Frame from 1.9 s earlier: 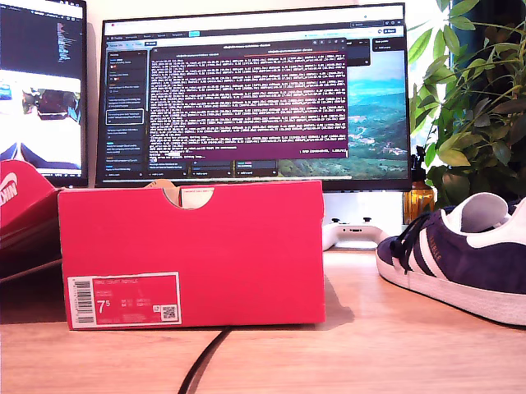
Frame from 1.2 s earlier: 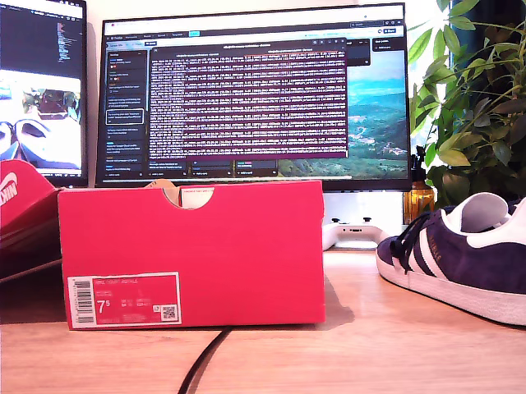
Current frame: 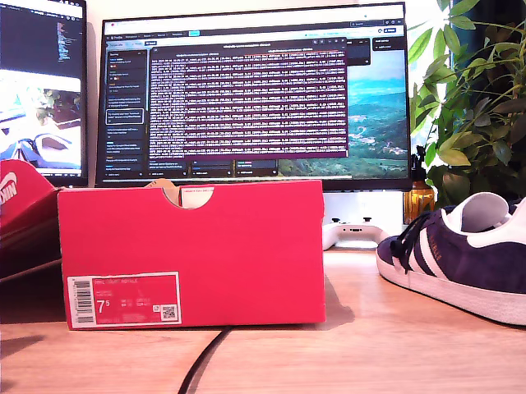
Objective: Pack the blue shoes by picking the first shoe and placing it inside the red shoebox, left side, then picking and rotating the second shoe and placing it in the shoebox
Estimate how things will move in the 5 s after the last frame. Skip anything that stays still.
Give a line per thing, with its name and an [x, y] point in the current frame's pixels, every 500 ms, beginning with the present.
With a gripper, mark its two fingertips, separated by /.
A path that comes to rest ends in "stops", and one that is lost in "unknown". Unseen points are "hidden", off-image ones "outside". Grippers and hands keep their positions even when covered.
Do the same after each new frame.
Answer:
blue sneaker with white stripes: [467, 261] [467, 261] [467, 261] [467, 261] [467, 261] [464, 259] [462, 251] [399, 176] [337, 102] [231, 180] [180, 225]
right gripper: outside outside outside [455, 201]/[491, 208] [429, 228]/[467, 245] [429, 255]/[452, 257] [429, 264]/[444, 259] [367, 173]/[381, 168] [304, 82]/[319, 78] [209, 171]/[224, 172] [160, 217]/[174, 220]

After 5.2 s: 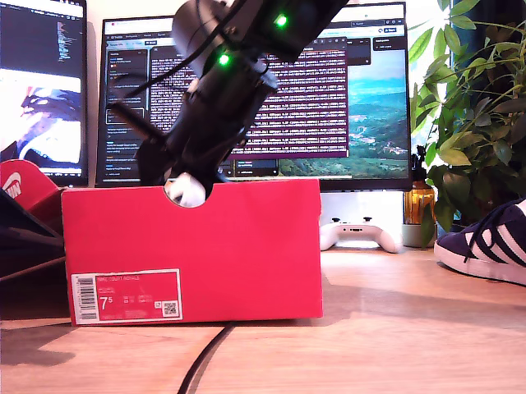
blue sneaker with white stripes: [174, 233] [179, 238] [183, 243] stops
red Nike shoebox: [169, 247] [175, 247] [181, 248] stops
left gripper: [66, 245]/[65, 240] [62, 252]/[61, 245] [58, 258]/[57, 251] [58, 259]/[56, 254] [47, 286]/[46, 278] [47, 285]/[46, 278] [44, 292]/[44, 285] stops
right gripper: [153, 223]/[167, 227] [148, 223]/[173, 229] [144, 223]/[179, 231] [141, 223]/[182, 231] [177, 121]/[212, 129] [302, 131]/[344, 126] [376, 148]/[406, 144] outside outside outside outside

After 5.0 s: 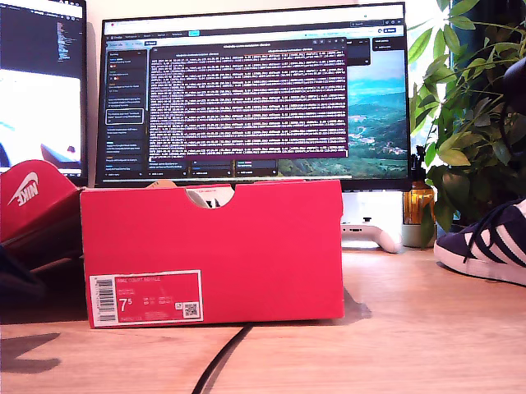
blue sneaker with white stripes: [186, 246] [186, 246] [186, 246] [186, 246] [186, 246] [179, 246] [169, 245] [169, 245] [172, 242] [174, 244] [175, 245]
blue sneaker with white stripes: [495, 245] [467, 237] [448, 161] [374, 52] [307, 33] [275, 83] [271, 158] [270, 214] [266, 242] [265, 250] [266, 251]
red Nike shoebox: [184, 248] [184, 248] [184, 248] [184, 248] [184, 248] [179, 248] [170, 247] stops
left gripper: [44, 293]/[43, 286] [43, 294]/[42, 287] [41, 298]/[40, 291] [41, 299]/[40, 291] [45, 286]/[44, 278] [60, 244]/[58, 238] [72, 211]/[70, 205] [73, 209]/[71, 203] [75, 209]/[73, 203] [76, 206]/[74, 200] [58, 196]/[56, 189]
right gripper: outside outside outside [427, 53]/[435, 44] [343, 25]/[350, 21] [300, 57]/[308, 54] [287, 134]/[294, 130] [276, 191]/[282, 188] [266, 216]/[273, 212] [249, 173]/[254, 169] [258, 153]/[262, 150]

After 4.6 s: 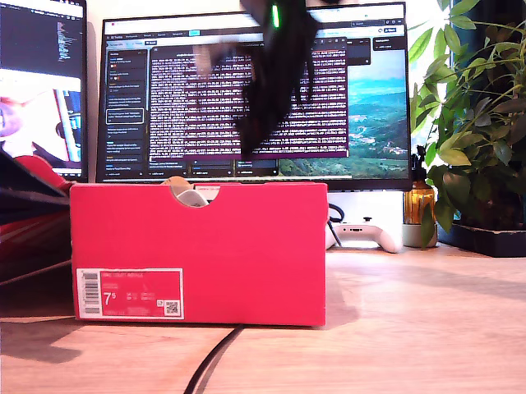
left gripper: [76, 205]/[74, 199] [54, 193]/[52, 187] [32, 181]/[30, 175] outside outside outside outside outside outside outside outside
right gripper: [245, 162]/[250, 158] [261, 150]/[266, 148] [278, 139]/[281, 138] [323, 139]/[326, 139] [350, 124]/[353, 123] [407, 107]/[411, 106] [407, 97]/[410, 96] outside outside outside outside

